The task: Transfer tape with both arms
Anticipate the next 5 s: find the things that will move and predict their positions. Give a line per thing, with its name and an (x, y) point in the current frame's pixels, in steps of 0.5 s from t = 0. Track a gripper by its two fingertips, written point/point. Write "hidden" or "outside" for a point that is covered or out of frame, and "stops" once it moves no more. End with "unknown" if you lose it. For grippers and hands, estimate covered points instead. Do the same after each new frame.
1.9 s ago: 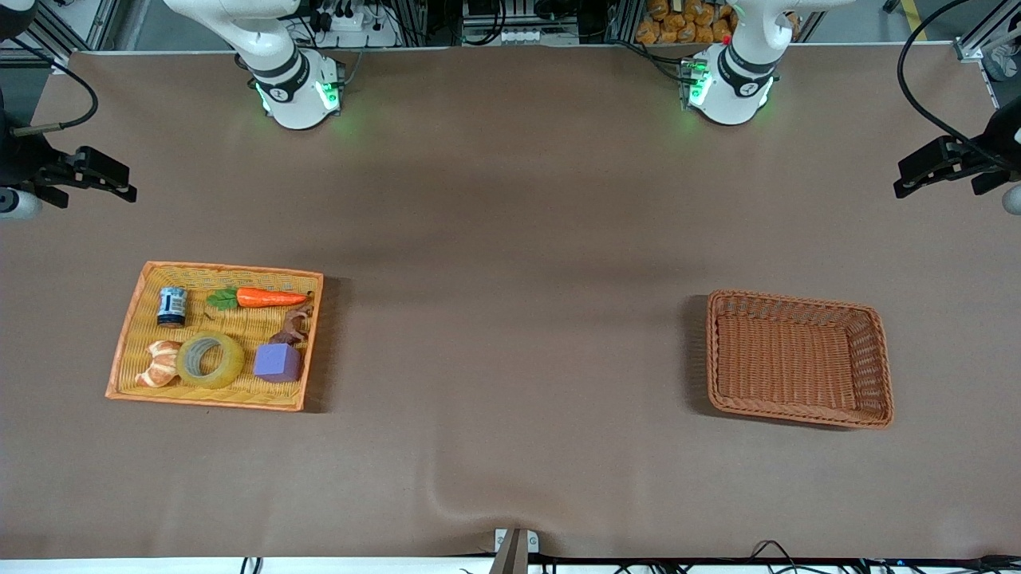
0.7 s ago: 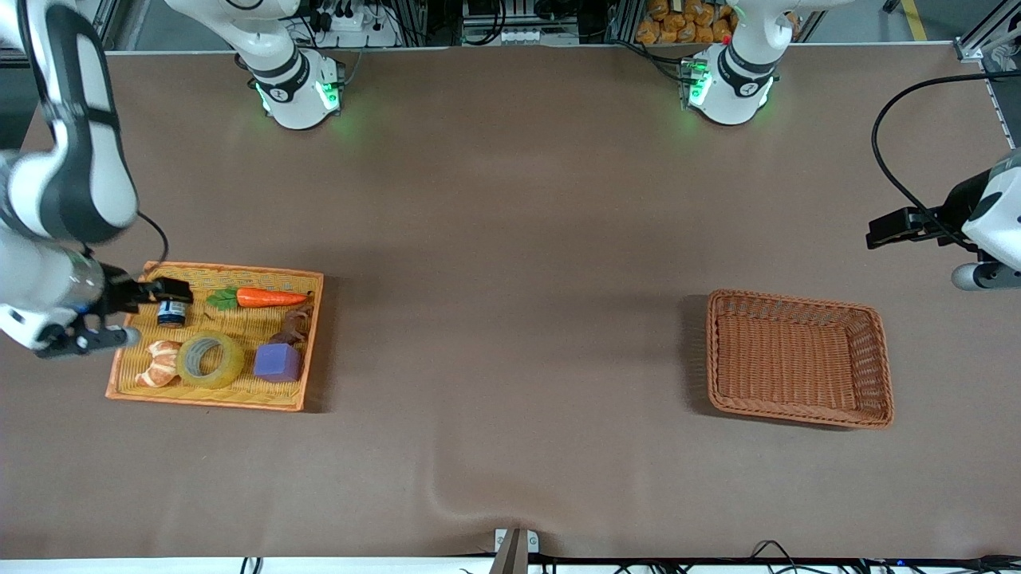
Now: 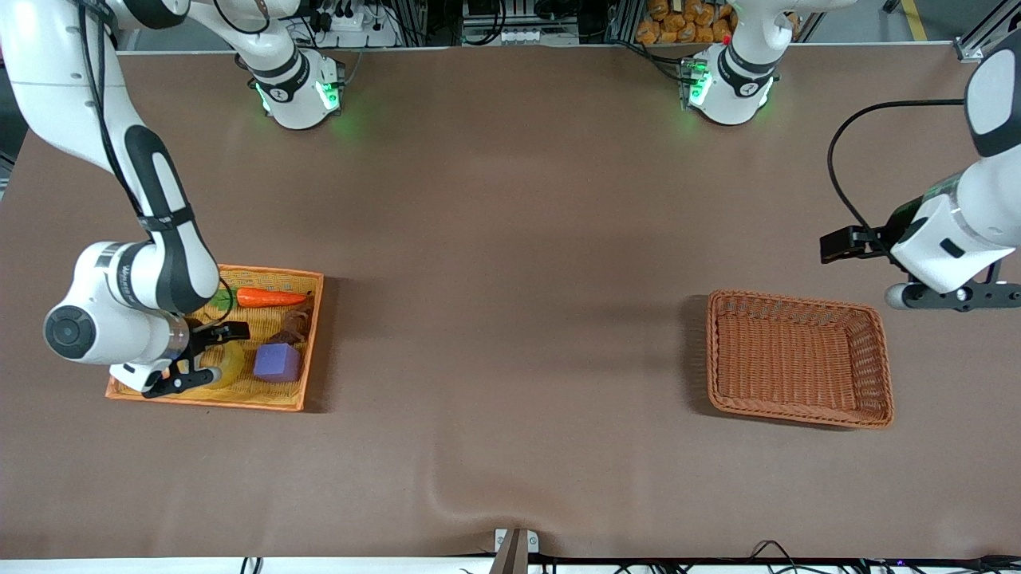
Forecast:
yellow tape roll: (211, 360) (211, 360) (201, 358) (202, 348) (345, 340) (462, 318) (523, 306) (538, 308) stops
robot's left gripper: (825, 258)/(888, 257) (815, 256)/(879, 257) (815, 258)/(878, 259) (811, 261)/(874, 261) (810, 264)/(872, 258) (801, 265)/(863, 259) (776, 263)/(837, 256) (777, 273)/(838, 266) (663, 275)/(721, 281) (589, 295)/(641, 303) (530, 302)/(574, 311)
robot's right gripper: (202, 346)/(244, 334) (216, 349)/(239, 342) (216, 352)/(227, 349) (224, 329)/(235, 324) (367, 321)/(377, 315) (485, 305)/(496, 301) (521, 286)/(546, 286) (389, 333)/(437, 329) (230, 346)/(282, 335) (101, 287)/(156, 276) (72, 229)/(133, 225)

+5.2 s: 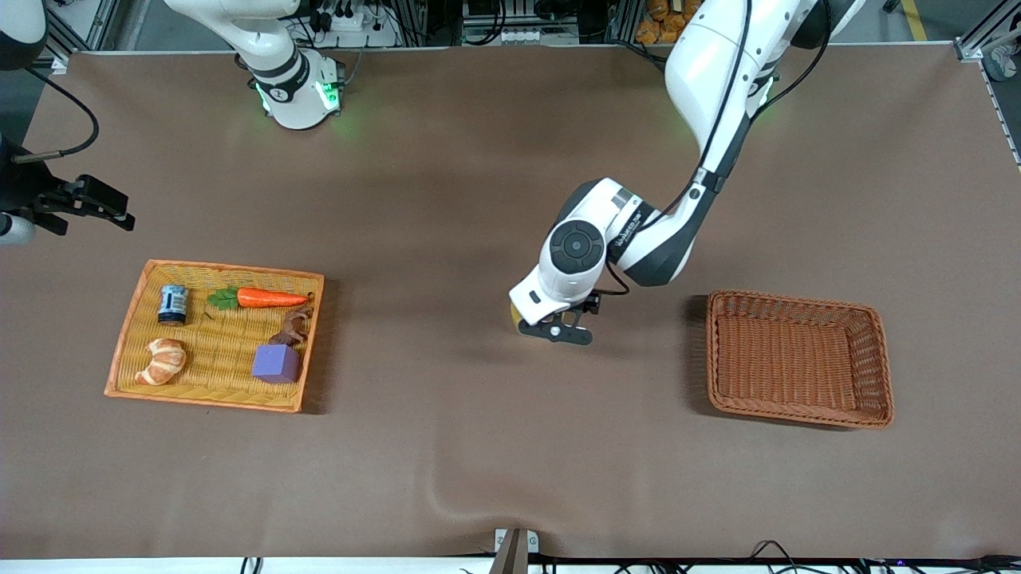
yellow tape roll: (538, 308) (538, 309) (538, 310) (581, 322) (713, 339) (813, 346) (800, 358) stops
robot's left gripper: (534, 301)/(578, 309) (547, 294)/(589, 301) (547, 299)/(578, 303) (570, 312)/(580, 312) (771, 345)/(784, 346) (833, 351)/(846, 353) (879, 306)/(945, 315) (879, 246)/(946, 250) (896, 222)/(963, 223) (908, 193)/(975, 186) (890, 195)/(955, 189)
robot's right gripper: (67, 229)/(130, 225) (60, 229)/(123, 225) (27, 220)/(92, 220) (6, 216)/(74, 218) stops

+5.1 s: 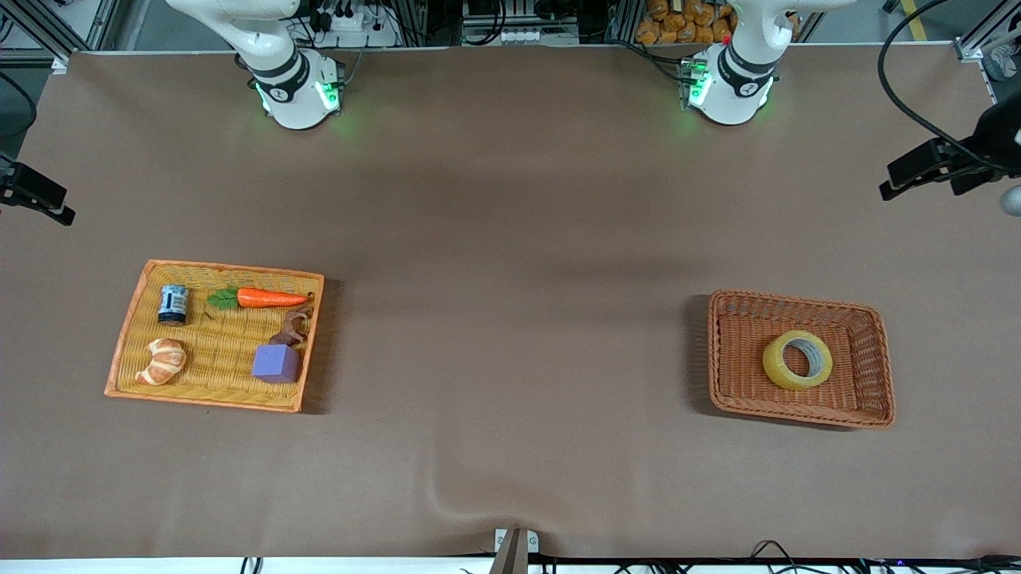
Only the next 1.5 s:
robot's left gripper: (884, 195)/(949, 190) (879, 207)/(943, 200) (860, 205)/(926, 196) (880, 198)/(946, 190)

